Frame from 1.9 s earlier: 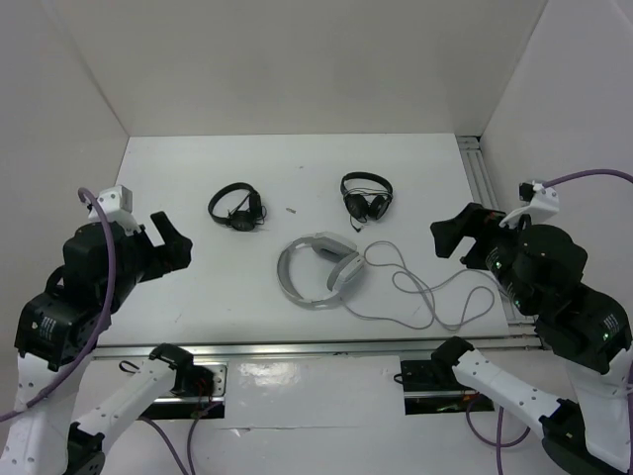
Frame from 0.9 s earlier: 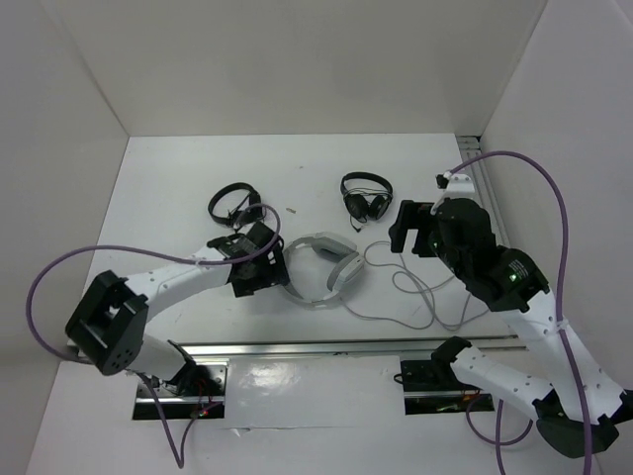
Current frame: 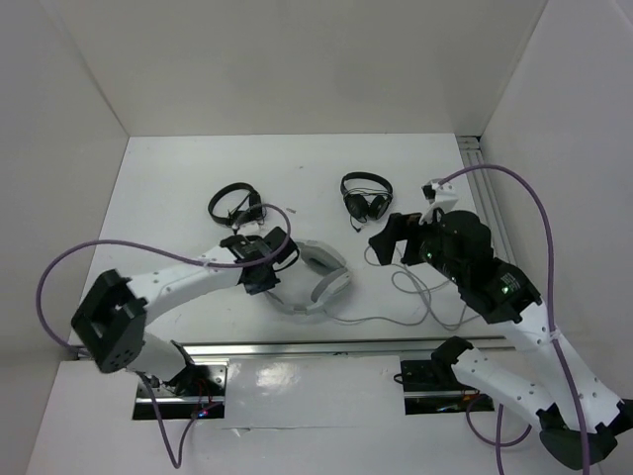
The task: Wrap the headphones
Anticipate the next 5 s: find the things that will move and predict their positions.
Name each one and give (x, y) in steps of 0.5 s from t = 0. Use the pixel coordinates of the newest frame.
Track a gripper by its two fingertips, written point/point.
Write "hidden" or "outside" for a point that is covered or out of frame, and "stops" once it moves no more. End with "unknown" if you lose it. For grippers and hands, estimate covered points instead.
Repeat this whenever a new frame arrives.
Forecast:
white headphones with grey cable: (308, 277) (252, 162) (265, 172) (263, 161) (245, 136) (241, 150) (288, 237) (318, 287) (308, 274) (300, 234) (266, 101)
robot's left gripper: (261, 286)/(263, 286) (196, 186)/(199, 184) (208, 191)/(211, 189) (209, 183)/(212, 181) (193, 167)/(196, 165) (188, 176)/(191, 174) (240, 229)/(243, 230) (278, 261)/(281, 262) (269, 246)/(271, 248) (246, 202)/(250, 203) (194, 107)/(198, 106)
robot's right gripper: (370, 239)/(403, 233) (330, 266)/(347, 245) (305, 260)/(321, 236) (275, 265)/(287, 249) (276, 286)/(276, 286) (263, 308)/(263, 308) (304, 266)/(304, 266) (361, 219)/(361, 219) (334, 195)/(334, 195) (274, 226)/(277, 221) (265, 296)/(265, 296)

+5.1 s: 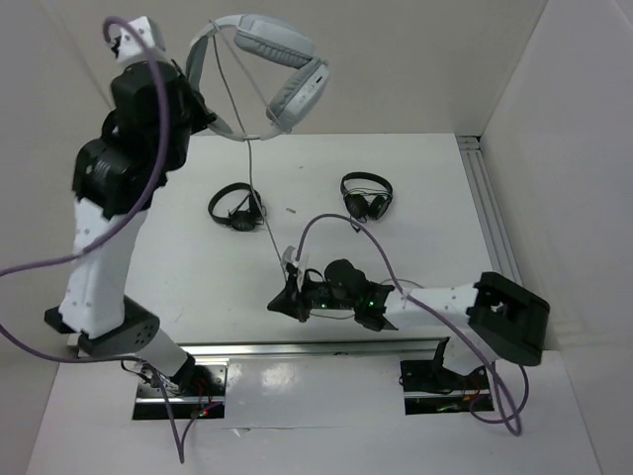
white headphones with grey cable: (259, 77) (247, 172) (287, 266) (305, 233) (290, 139) (260, 131) (285, 248) (302, 276) (302, 228) (293, 128) (271, 188)
robot's left gripper: (195, 97)/(198, 96) (197, 182)/(200, 181) (241, 258)/(244, 258) (248, 214)/(251, 216) (222, 114)/(226, 114) (205, 141)/(208, 140) (237, 246)/(240, 247) (259, 248)/(262, 250) (254, 196)/(257, 197) (226, 129)/(229, 128) (219, 194)/(223, 193)
robot's right gripper: (267, 306)/(267, 306) (291, 295)/(291, 295) (337, 182)/(337, 182) (333, 156)/(333, 156) (278, 237)/(278, 237) (267, 315)/(267, 315) (340, 198)/(340, 198) (323, 134)/(323, 134) (305, 182)/(305, 182) (262, 259)/(262, 259) (274, 289)/(274, 289)

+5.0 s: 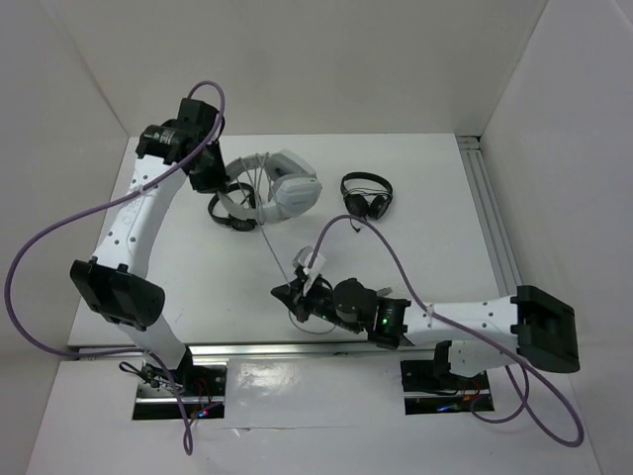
white headphones with grey cable: (271, 187) (270, 210) (295, 241) (307, 225) (312, 237) (315, 247) (302, 261) (296, 268) (291, 233) (299, 246) (299, 245)
robot's left gripper: (220, 190)/(223, 189) (219, 204)/(222, 203) (246, 233)/(249, 233) (258, 218)/(261, 219) (259, 226)/(262, 227) (266, 234)/(269, 235) (259, 230)/(262, 232) (250, 219)/(253, 222) (229, 199)/(233, 200) (243, 212)/(246, 214) (246, 213)/(250, 214)
robot's right gripper: (272, 292)/(272, 292) (300, 289)/(300, 289) (319, 254)/(319, 254) (343, 203)/(344, 202) (343, 189)/(344, 189) (334, 190)/(334, 190) (303, 208)/(303, 208) (272, 221)/(274, 218) (272, 241)/(277, 234) (309, 209)/(319, 202) (318, 217)/(331, 211)

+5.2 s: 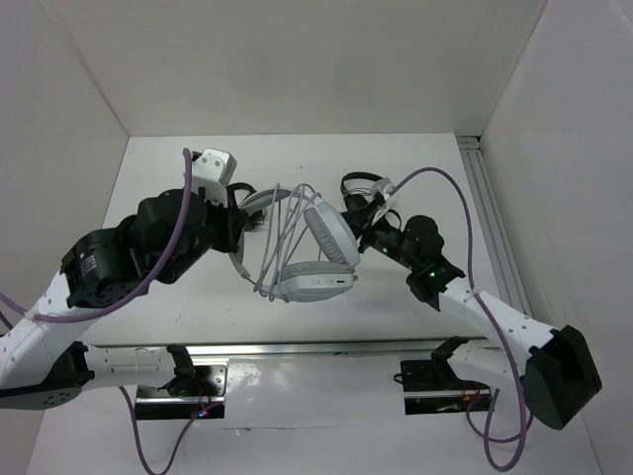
white headphones with grey cable: (300, 244) (299, 243) (297, 240) (292, 237) (283, 220) (279, 209) (294, 249) (308, 291) (313, 323) (306, 322) (299, 304)
robot's left gripper: (243, 213)/(247, 214) (244, 212)/(247, 214) (237, 208)/(241, 209) (234, 209)/(237, 210) (217, 202)/(221, 202) (218, 203)/(222, 202) (236, 233)/(239, 233) (286, 269)/(288, 271) (293, 284)/(295, 286) (284, 280)/(286, 283) (269, 274)/(271, 275)
robot's right gripper: (321, 229)/(336, 215) (317, 255)/(330, 237) (298, 287)/(306, 268) (296, 277)/(297, 275) (285, 285)/(286, 284) (275, 314)/(276, 312) (272, 313)/(273, 311) (295, 307)/(296, 304) (312, 295)/(314, 289) (319, 298)/(336, 270) (326, 285)/(354, 251)

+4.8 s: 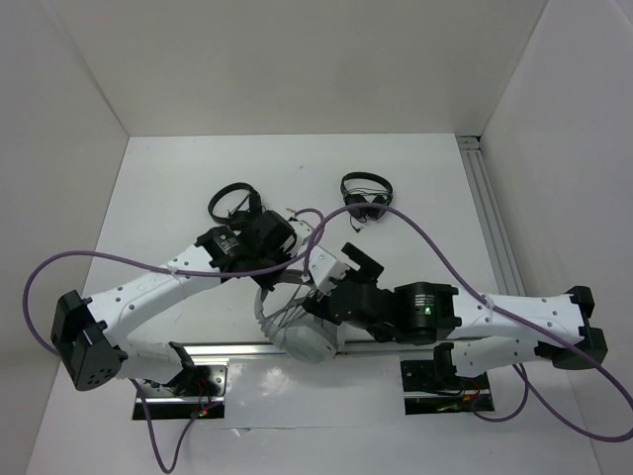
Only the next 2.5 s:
white headphones with grey cable: (300, 319) (299, 287) (313, 210) (307, 195) stops
robot's left gripper: (274, 278)/(276, 280) (261, 264)/(264, 265) (272, 196)/(274, 196) (269, 195)/(275, 195) (256, 178)/(285, 174) (213, 169)/(248, 162)
robot's right gripper: (324, 292)/(349, 258) (336, 268)/(372, 240) (339, 267)/(376, 243) (335, 270)/(372, 245) (325, 271)/(362, 246) (355, 251)/(395, 236)

